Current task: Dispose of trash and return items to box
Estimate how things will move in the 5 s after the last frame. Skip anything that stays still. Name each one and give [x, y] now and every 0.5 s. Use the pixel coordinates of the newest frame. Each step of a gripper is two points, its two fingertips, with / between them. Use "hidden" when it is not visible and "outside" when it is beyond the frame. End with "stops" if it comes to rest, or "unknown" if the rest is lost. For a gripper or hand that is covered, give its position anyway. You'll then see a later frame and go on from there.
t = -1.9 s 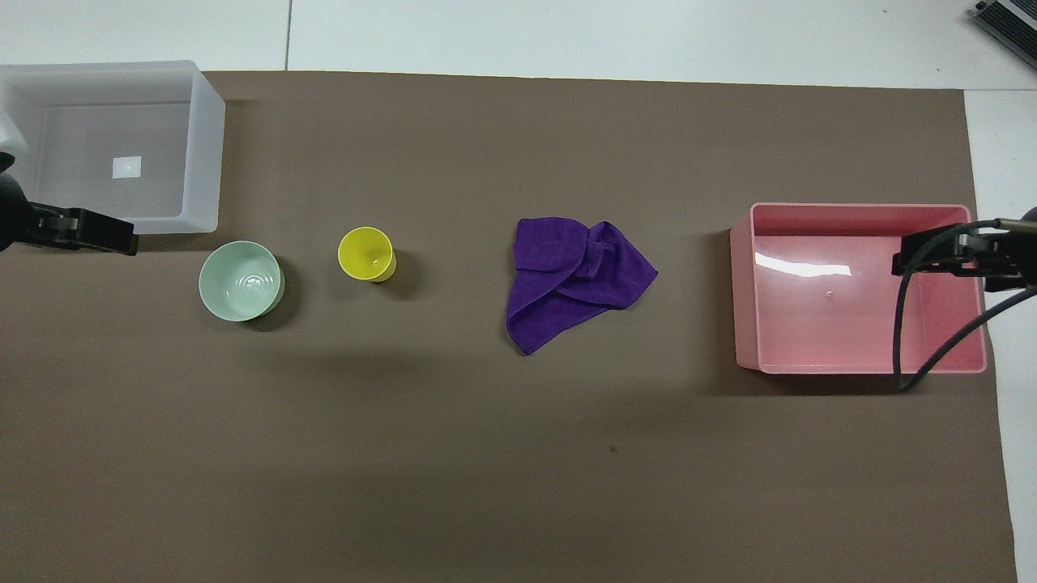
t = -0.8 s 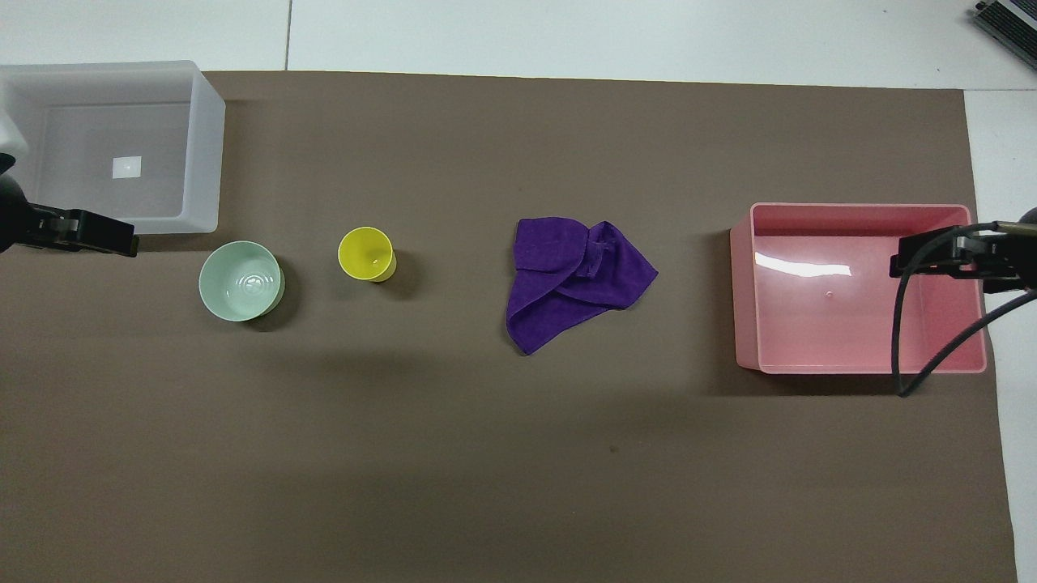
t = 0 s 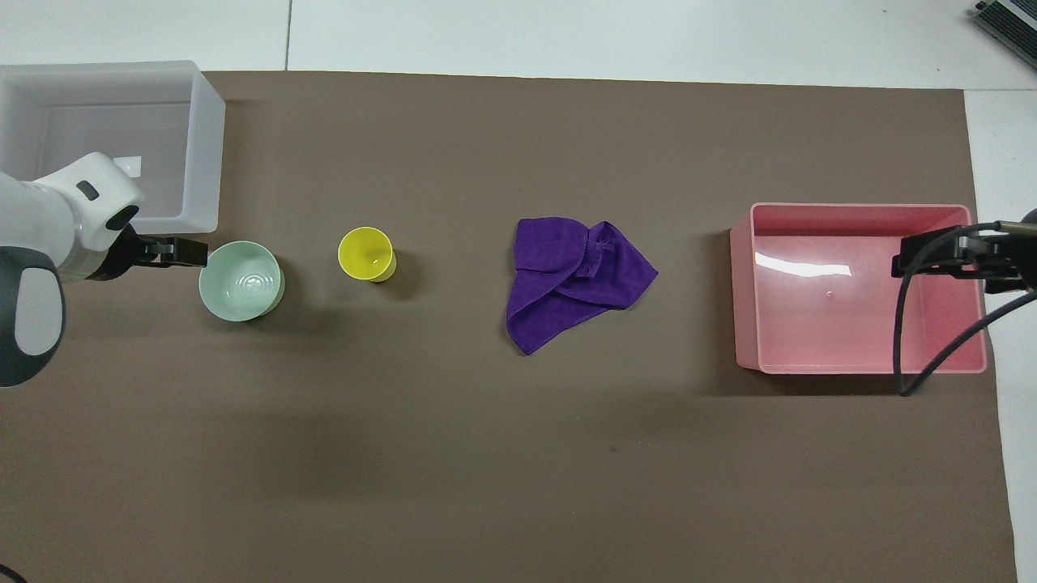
pale green bowl: [241, 280] [241, 280] [243, 280] [245, 273] [195, 224] [149, 180] [124, 145] [115, 122] [128, 130] [134, 139] [134, 139]
purple cloth: [575, 280] [575, 280] [575, 280] [575, 280] [575, 280] [575, 280] [575, 280] [575, 280] [572, 280] [581, 286] [625, 267]
left gripper: [207, 261]/[207, 248] [234, 269]/[234, 257] [248, 274]/[248, 262] [228, 266]/[228, 256] [169, 224]/[166, 210] [119, 186]/[112, 170] [96, 152]/[89, 135] [88, 128]/[81, 112] [102, 137]/[97, 121] [119, 130]/[111, 111] [173, 141]/[168, 123]
right gripper: [891, 269]/[901, 245] [893, 270]/[903, 246] [894, 271]/[903, 247] [872, 274]/[879, 251] [760, 258]/[764, 239] [664, 248]/[666, 232] [589, 259]/[591, 245] [539, 271]/[541, 259] [534, 284]/[534, 276] [542, 288]/[542, 280] [581, 267]/[581, 258]

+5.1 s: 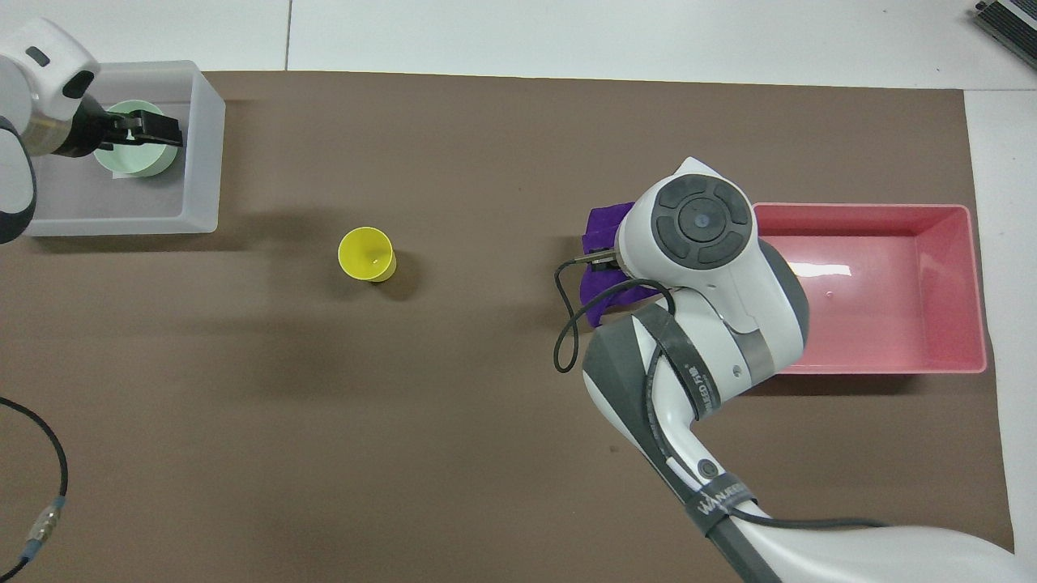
yellow cup: [366, 254] [366, 254] [366, 254] [366, 254] [368, 249] [311, 215] [167, 145] [102, 122] [100, 121] [118, 132] [128, 141]
purple cloth: [632, 264] [657, 252] [747, 256] [810, 275] [837, 291] [831, 298] [826, 301] stops
left gripper: [181, 142]/[177, 125] [241, 176]/[241, 160] [336, 220]/[336, 208] [362, 244]/[362, 232] [374, 253]/[373, 242] [312, 221]/[309, 209] [156, 152]/[152, 138] [86, 127]/[79, 110] [83, 124]/[75, 108] [102, 137]/[94, 121] [113, 141]/[106, 125]
right gripper: [587, 264]/[587, 254] [618, 261]/[618, 250] [731, 256]/[731, 244] [810, 273]/[810, 261] [843, 285]/[843, 273] [843, 282]/[845, 268] [858, 265]/[862, 245] [882, 273]/[888, 250] [888, 282]/[896, 257] stops

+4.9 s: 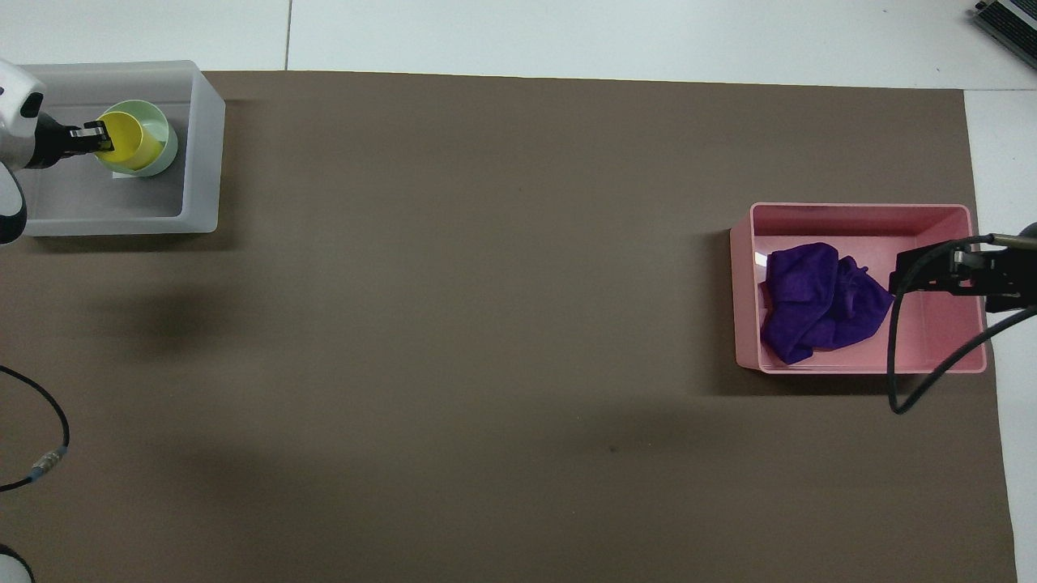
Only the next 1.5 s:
left gripper: [112, 144]/[105, 128] [117, 126]/[108, 109] [135, 136]/[125, 117] [151, 194]/[146, 175]

